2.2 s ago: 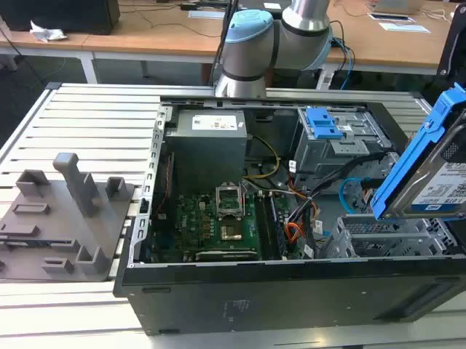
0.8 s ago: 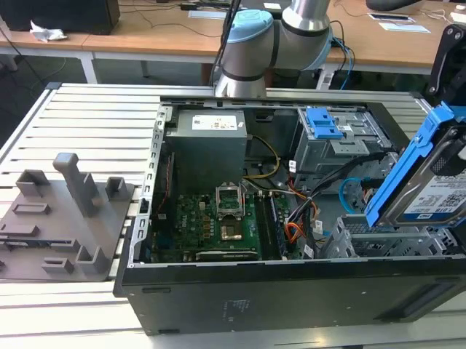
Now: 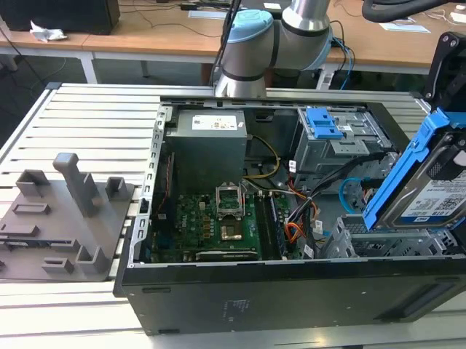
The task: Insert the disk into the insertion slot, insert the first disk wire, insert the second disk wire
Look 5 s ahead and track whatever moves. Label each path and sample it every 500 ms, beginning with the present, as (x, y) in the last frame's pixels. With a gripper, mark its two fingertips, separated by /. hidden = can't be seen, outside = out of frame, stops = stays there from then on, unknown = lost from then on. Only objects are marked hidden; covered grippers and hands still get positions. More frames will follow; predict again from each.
hard disk in blue caddy: (446, 174) (441, 174) (435, 174) (427, 179) (419, 183) (414, 188) (410, 193) (406, 198) (403, 202) (401, 204) (396, 210)
gripper: (420, 154)/(435, 174) (415, 148)/(429, 167) (409, 154)/(422, 173) (402, 159)/(414, 178) (395, 162)/(406, 180) (389, 169)/(400, 187) (385, 175)/(395, 193) (383, 179)/(392, 197) (380, 183)/(389, 201) (378, 186)/(387, 204) (377, 187)/(386, 205)

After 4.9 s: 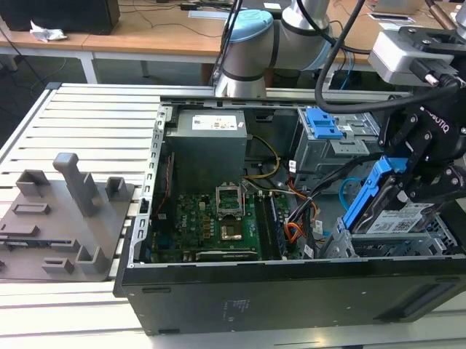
hard disk in blue caddy: (400, 206) (383, 227) (370, 244) stops
gripper: (377, 187)/(386, 205) (377, 187)/(386, 205) (376, 183)/(389, 209) (381, 195)/(382, 198) (381, 196)/(381, 197) (389, 195)/(389, 195) (392, 198)/(392, 198) (386, 205)/(386, 206) (387, 208)/(387, 209) stops

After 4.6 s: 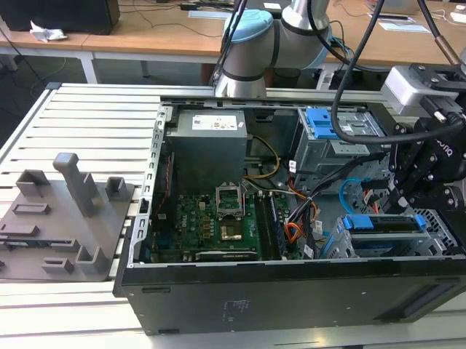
gripper: (388, 209)/(388, 209) (388, 209)/(388, 209) (388, 209)/(388, 209) (390, 203)/(397, 216) (395, 200)/(402, 213) (397, 198)/(404, 211) (396, 197)/(403, 210) (393, 192)/(400, 204) (390, 187)/(397, 199) (388, 185)/(394, 197) (380, 171)/(385, 182)

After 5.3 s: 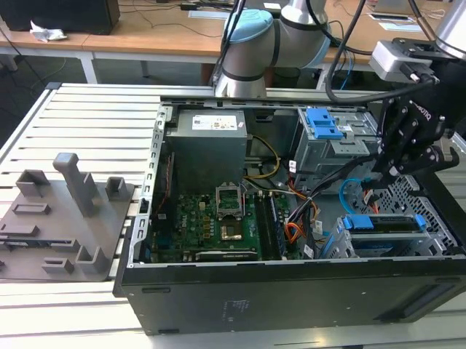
gripper: (376, 171)/(382, 182) (373, 175)/(379, 185) (373, 177)/(379, 187) (373, 178)/(378, 188) (374, 181)/(377, 186) (374, 182)/(376, 185) (375, 182)/(377, 185) (380, 181)/(382, 185) (382, 183)/(384, 187) (384, 188)/(386, 192) (387, 193)/(389, 197)

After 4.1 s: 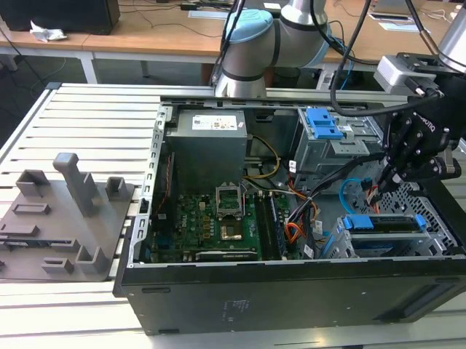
multicolored power wire with black connector: (375, 196) (377, 198) (378, 201) (380, 203) (382, 205) stops
gripper: (382, 184)/(384, 188) (385, 189)/(387, 193) (387, 194)/(390, 198) (390, 199)/(392, 203) (393, 203)/(395, 208) (394, 206)/(396, 210) (394, 207)/(397, 211) (394, 207)/(397, 212) (395, 210)/(397, 214) stops

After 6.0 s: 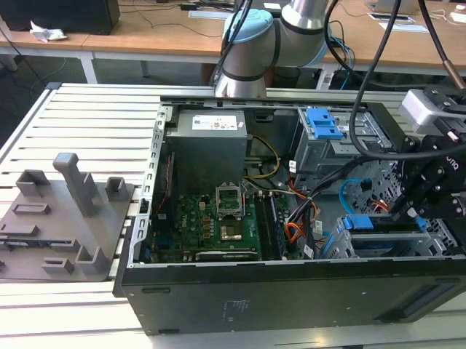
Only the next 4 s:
gripper: (394, 214)/(397, 218) (392, 210)/(399, 223) (400, 200)/(407, 213) (403, 200)/(406, 205) (401, 202)/(401, 202) (389, 202)/(389, 202) stops

